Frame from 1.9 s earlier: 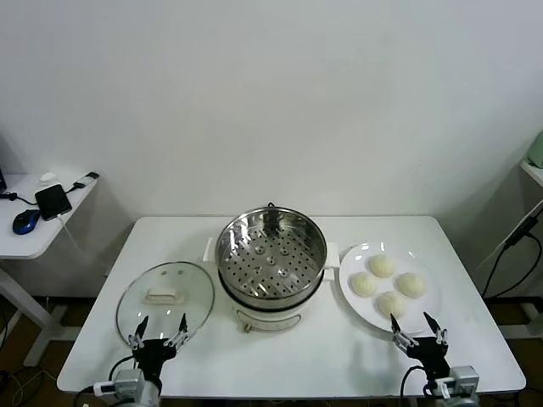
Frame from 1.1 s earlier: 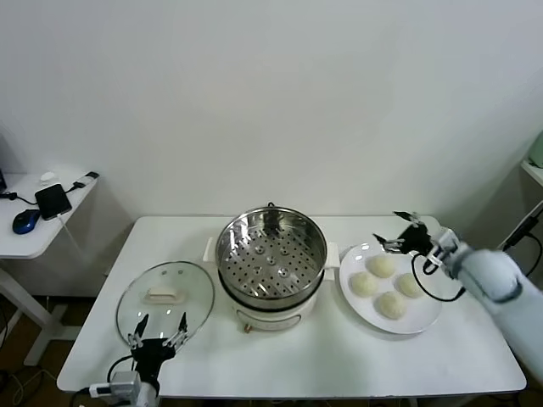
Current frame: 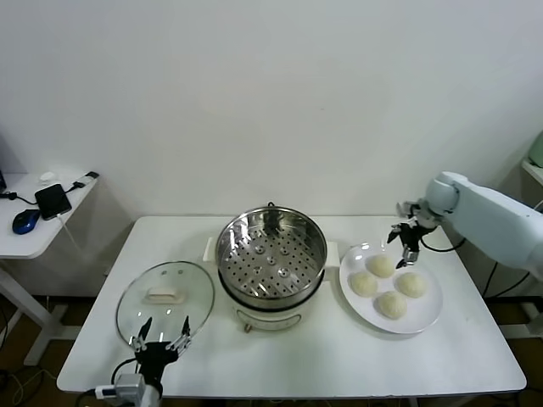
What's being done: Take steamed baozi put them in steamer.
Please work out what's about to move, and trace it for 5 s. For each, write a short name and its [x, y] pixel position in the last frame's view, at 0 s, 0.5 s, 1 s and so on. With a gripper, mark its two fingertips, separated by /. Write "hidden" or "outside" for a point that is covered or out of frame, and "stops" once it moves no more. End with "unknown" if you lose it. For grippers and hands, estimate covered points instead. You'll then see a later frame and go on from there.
white baozi: [382, 266] [382, 266] [380, 255] [356, 223] [301, 213] [278, 229] [274, 235] stops
robot's right gripper: [387, 246]/[394, 272] [381, 253]/[386, 277] [382, 250]/[385, 269] [337, 191]/[348, 212] [273, 215]/[297, 226] [265, 232]/[289, 236] [259, 233]/[288, 240] [302, 200]/[331, 216] [375, 231]/[391, 259] [370, 263]/[376, 291] [364, 270]/[369, 297]

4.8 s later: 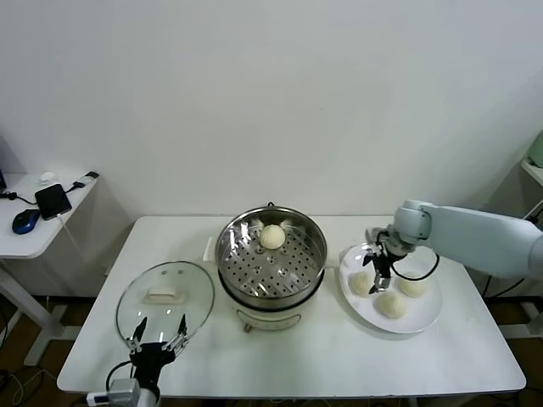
white baozi: [363, 284] [365, 267] [366, 250] [322, 227] [263, 228] [247, 252] [244, 257] stops
white baozi: [391, 304] [391, 304] [391, 304] [391, 304] [391, 304] [391, 304] [391, 304] [391, 304] [391, 304] [391, 304] [385, 288]
robot's left gripper: [146, 318]/[184, 314] [146, 318]/[183, 315] [146, 316]/[183, 313] [150, 311]/[188, 309] [155, 307]/[192, 306] [157, 306]/[194, 304] [156, 306]/[193, 303] [151, 303]/[188, 300] [151, 308]/[188, 304] stops
robot's right gripper: [366, 269]/[371, 296] [364, 271]/[367, 294] [366, 250]/[371, 271] [316, 195]/[321, 218] [257, 224]/[260, 248] [247, 244]/[247, 267] [267, 223]/[271, 253] [375, 229]/[384, 258] [398, 275]/[407, 305] [392, 287]/[400, 316] [391, 293]/[397, 316]

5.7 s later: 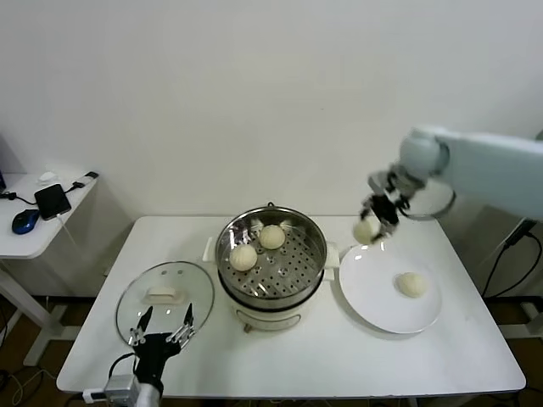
white baozi: [366, 231] [294, 242] [271, 281] [267, 282] stops
white baozi: [411, 284] [411, 284] [411, 284] [411, 284] [411, 284] [411, 284] [411, 284] [411, 284] [388, 237] [330, 228] [299, 247]
robot's right gripper: [351, 214]/[364, 235] [278, 245]/[304, 256] [259, 279]/[284, 283] [257, 270]/[291, 277] [346, 215]/[372, 239] [411, 248]/[424, 277] [416, 267]/[425, 294] [412, 274]/[417, 298] [389, 229]/[395, 252] [316, 207]/[321, 232] [303, 241]/[306, 266]

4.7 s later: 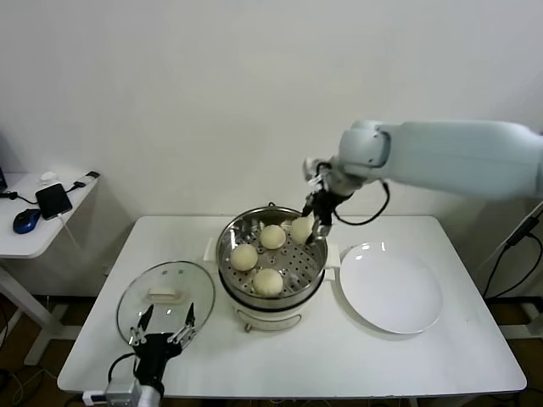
white baozi: [304, 230] [299, 253] [299, 260] stops
robot's left gripper: [153, 305]/[192, 303] [156, 304]/[194, 302] [152, 302]/[191, 300] [150, 297]/[190, 294] [143, 288]/[184, 287] [125, 275]/[168, 279] [129, 279]/[160, 291] [150, 289]/[162, 305] [153, 281]/[160, 297] [156, 278]/[162, 292] [158, 286]/[160, 289]
robot's right gripper: [305, 223]/[309, 249] [304, 247]/[306, 271] [299, 241]/[301, 271] [303, 187]/[297, 216] [355, 169]/[332, 188] [402, 226]/[373, 234] [409, 277]/[379, 281] [413, 287]/[382, 289] [413, 292]/[382, 294] [412, 295]/[381, 296] [407, 296]/[375, 297]

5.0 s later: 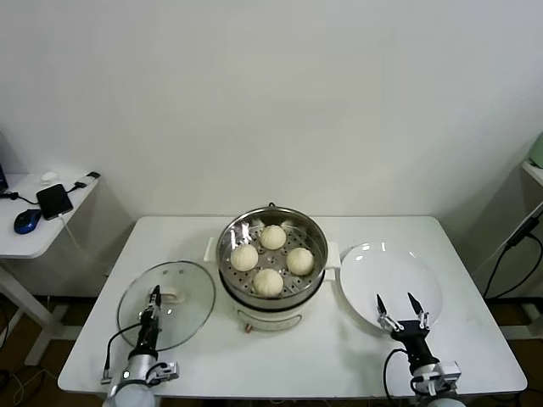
glass lid with white handle: [165, 305] [163, 302] [155, 270] [171, 248] [230, 248] [265, 251] [271, 253] stops
robot's left gripper: [158, 286]/[160, 290] [155, 284]/[156, 286] [134, 253]/[135, 255] [148, 220]/[149, 222] [220, 220]/[221, 223] [255, 221]/[256, 223] [264, 223]/[264, 226] [261, 226]/[262, 228] [265, 222]/[268, 235] [255, 213]/[269, 238] [178, 217]/[214, 233]

